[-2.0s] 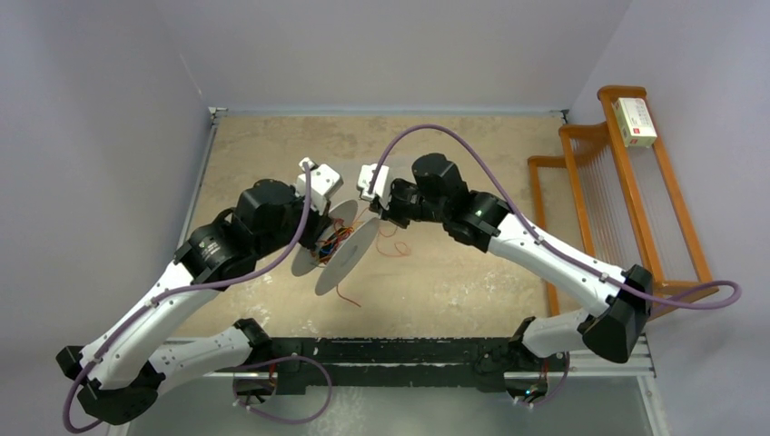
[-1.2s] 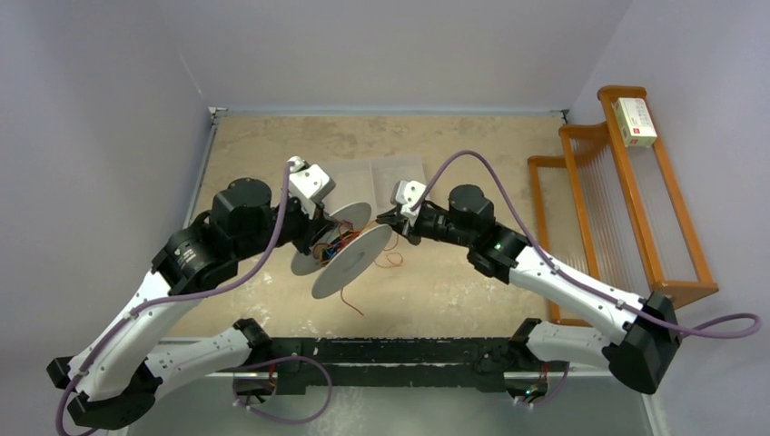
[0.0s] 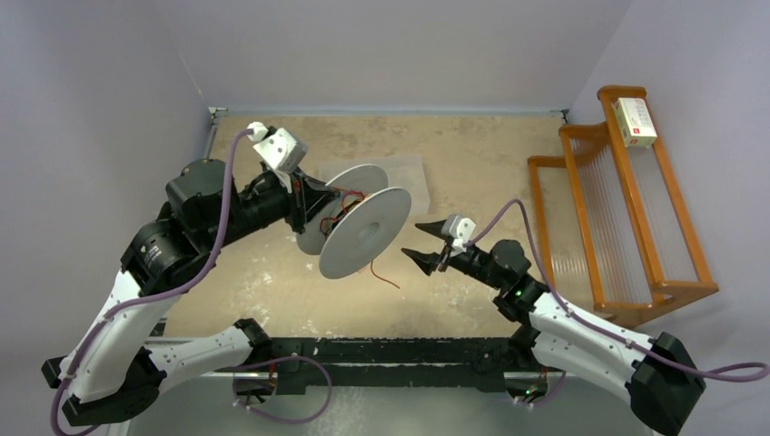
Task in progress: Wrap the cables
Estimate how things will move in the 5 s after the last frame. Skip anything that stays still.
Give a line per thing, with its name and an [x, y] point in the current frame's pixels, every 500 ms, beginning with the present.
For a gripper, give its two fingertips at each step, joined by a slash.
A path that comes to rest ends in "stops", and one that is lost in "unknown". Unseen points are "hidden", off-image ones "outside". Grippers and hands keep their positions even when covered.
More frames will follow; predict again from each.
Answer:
white cable spool: [354, 222] [354, 211] [355, 201] [355, 196] [355, 194] [351, 188] [329, 177] [315, 173] [313, 187] [324, 214] [335, 244]
thin red cable: [353, 222] [356, 213] [358, 208] [359, 204] [359, 202] [356, 200] [342, 204] [332, 206] [323, 211] [326, 220] [337, 246]
robot's left gripper: [338, 189]/[339, 190] [332, 175]/[334, 176] [331, 167]/[333, 168] [326, 162]/[328, 163] [326, 162]/[328, 163] [318, 157]/[320, 158] [292, 152]/[294, 152] [285, 153]/[288, 152] [289, 164]/[291, 164] [313, 188]/[315, 189] [333, 215]/[335, 216]
robot's right gripper: [401, 247]/[414, 225] [395, 254]/[406, 227] [381, 249]/[390, 221] [374, 250]/[380, 223] [368, 245]/[373, 224] [368, 238]/[368, 238] [373, 262]/[373, 262] [350, 264]/[350, 264] [325, 278]/[325, 278] [325, 248]/[325, 248] [352, 217]/[352, 217]

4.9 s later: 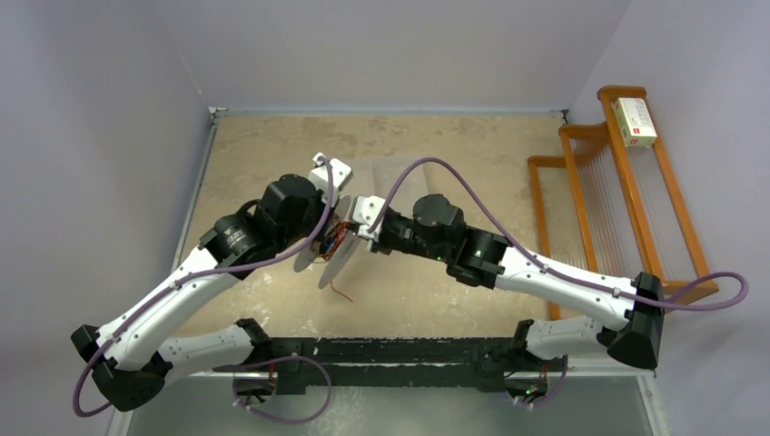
white cable spool: [333, 242] [348, 255] [351, 265] [354, 270] [357, 258] [360, 242] [351, 248] [342, 261] [350, 276] [361, 269] [367, 266]
thin red cable: [336, 245] [348, 253] [351, 261] [353, 267] [356, 254] [358, 239] [351, 244] [344, 257] [353, 270] [363, 261] [368, 259]
robot's left gripper: [331, 212]/[333, 213] [347, 226]/[348, 228] [350, 235]/[351, 237] [354, 241]/[355, 243] [358, 236]/[358, 238] [353, 206]/[354, 208] [329, 195]/[331, 197] [318, 223]/[319, 225] [326, 235]/[326, 237] [337, 226]/[337, 228] [342, 222]/[343, 224]
robot's right gripper: [347, 223]/[347, 223] [378, 212]/[378, 212] [386, 234]/[386, 234] [381, 253]/[381, 252] [382, 265]/[382, 263] [386, 272]/[387, 266] [390, 269]/[393, 256] [400, 268]/[403, 248] [418, 271]/[424, 246] stops

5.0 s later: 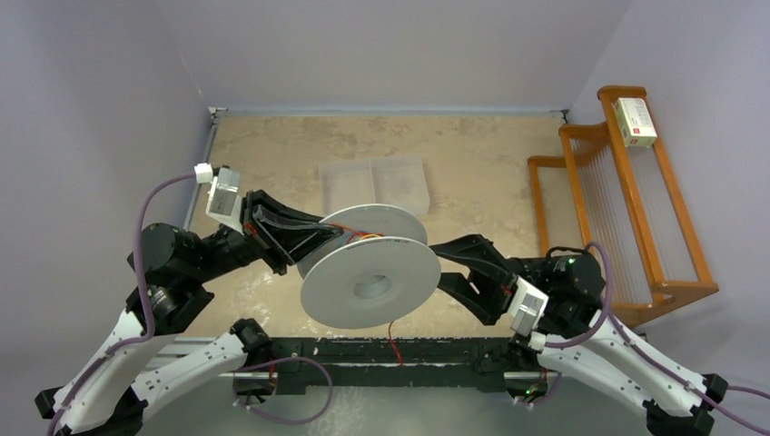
white cable spool: [367, 266] [372, 265] [372, 262] [373, 258] [373, 255] [380, 251] [377, 234] [369, 230] [355, 224] [370, 242] [388, 253]
thin red cable: [368, 259] [373, 258] [373, 255] [373, 252] [373, 249] [379, 245] [377, 234] [372, 232] [359, 229] [373, 248] [390, 259]
robot's left gripper: [342, 222]/[343, 224] [347, 222]/[347, 224] [348, 222]/[349, 224] [347, 217]/[348, 219] [353, 215]/[353, 216] [362, 207]/[363, 209] [351, 197]/[352, 198] [334, 195]/[335, 195] [320, 197]/[322, 196] [338, 218]/[339, 217] [360, 229]/[361, 229]
robot's right gripper: [420, 274]/[427, 250] [410, 267]/[412, 257] [421, 262]/[421, 262] [419, 262]/[419, 262] [406, 261]/[406, 261] [398, 261]/[398, 261] [399, 259]/[401, 254] [412, 251]/[420, 239] [424, 248]/[436, 236] [435, 229]/[452, 217] [437, 229]/[455, 219]

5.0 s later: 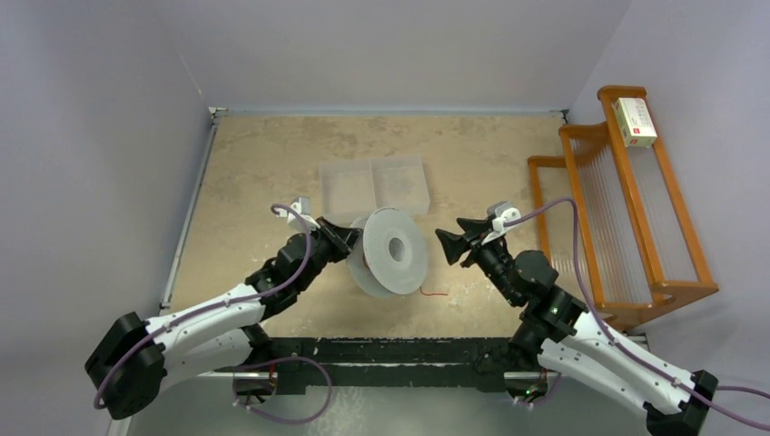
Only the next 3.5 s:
white cable spool: [387, 253] [398, 253] [405, 251] [410, 254] [416, 257] stops
thin red cable: [390, 259] [401, 258] [409, 255] [414, 259] [420, 261] stops
robot's left gripper: [359, 229]/[360, 229] [370, 231]/[371, 230] [378, 230]/[382, 228] [370, 239]/[378, 235] [355, 238]/[367, 233] [346, 226]/[362, 222] [328, 197]/[356, 193] [277, 177]/[318, 171]
robot's right gripper: [436, 229]/[455, 219] [437, 230]/[456, 220] [436, 232]/[456, 221] [434, 233]/[455, 222] [431, 234]/[452, 223] [426, 236]/[450, 224] [412, 227]/[444, 211] [447, 186]/[481, 185]

